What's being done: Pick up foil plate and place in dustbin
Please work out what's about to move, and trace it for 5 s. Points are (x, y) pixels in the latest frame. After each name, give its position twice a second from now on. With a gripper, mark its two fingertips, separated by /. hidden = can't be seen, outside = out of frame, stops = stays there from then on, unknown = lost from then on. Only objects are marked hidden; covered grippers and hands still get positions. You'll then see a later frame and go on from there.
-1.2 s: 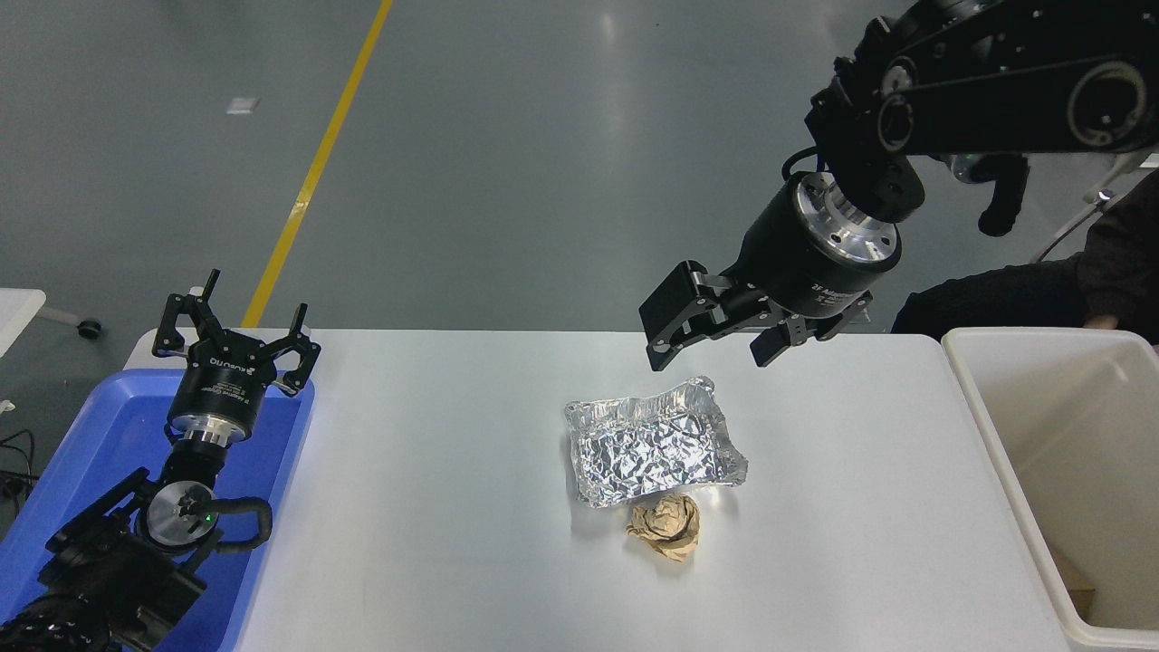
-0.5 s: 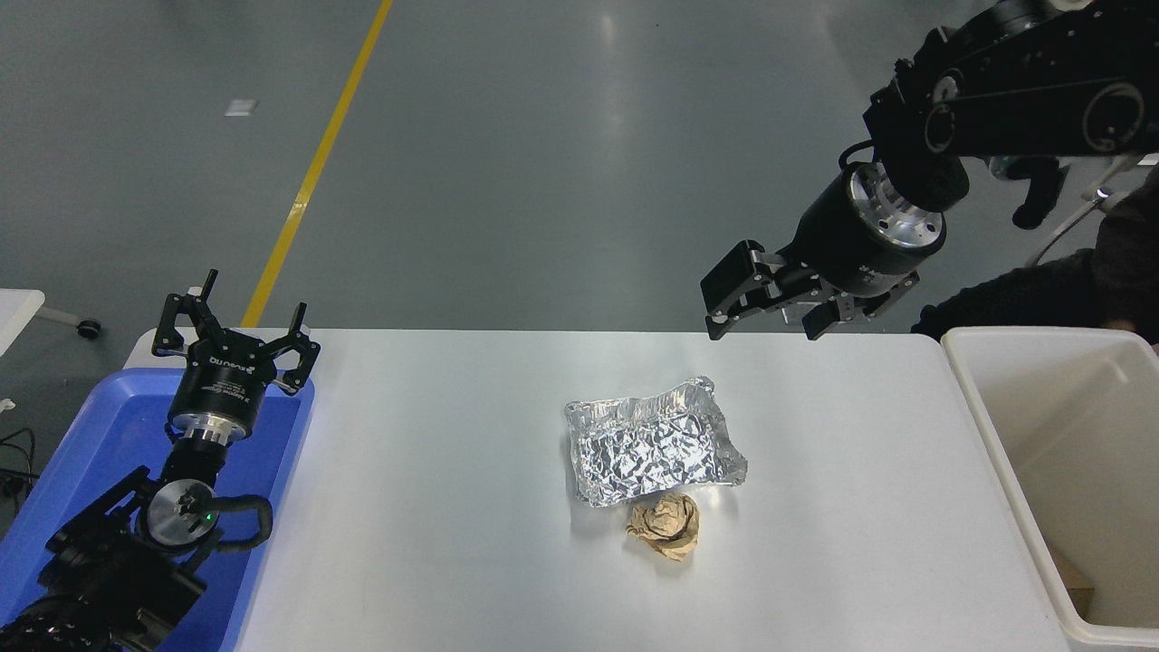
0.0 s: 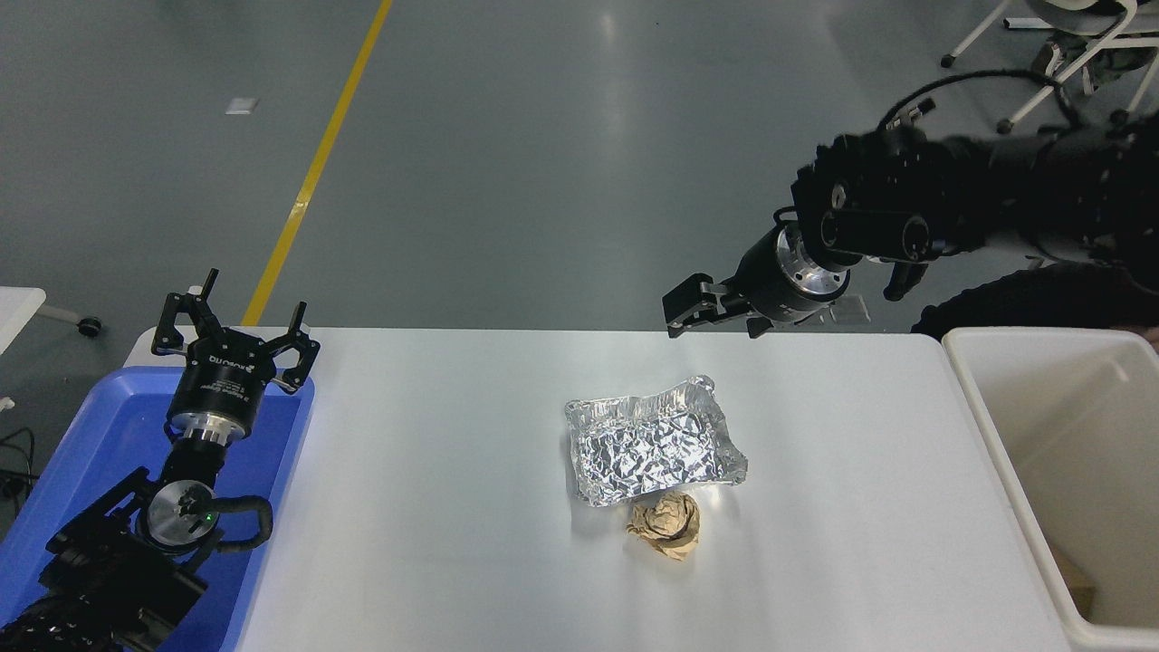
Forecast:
silver foil tray: (654, 446) (654, 446) (654, 446) (654, 446) (652, 430) (671, 362) (718, 270) (810, 224) (1034, 247) (1141, 321) (1132, 399)
robot's right gripper: (676, 329)/(749, 331) (679, 389)/(743, 389) (708, 421)/(768, 420) (726, 433)/(747, 434) (732, 431)/(732, 431) (751, 354)/(751, 354) (822, 236)/(822, 236) (889, 203)/(889, 203) outside outside outside

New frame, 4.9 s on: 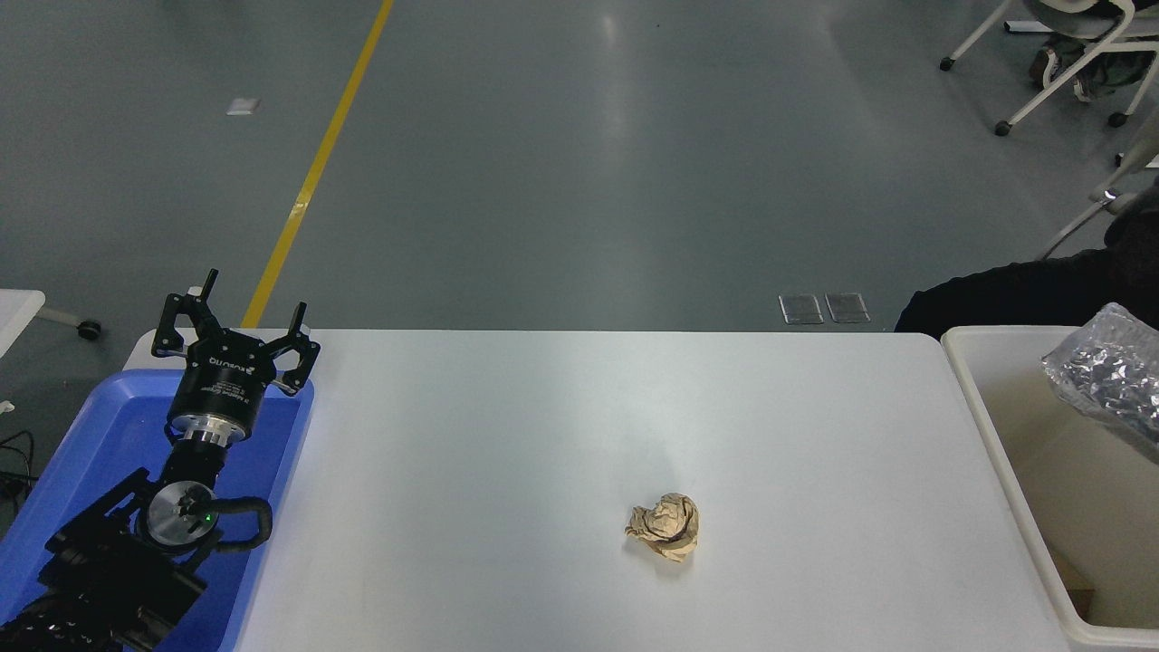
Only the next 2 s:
silver foil tray: (1137, 389) (1112, 440) hidden hidden hidden
robot's right gripper: outside outside (1131, 396)/outside (885, 278)/(962, 309) (692, 307)/(783, 315)

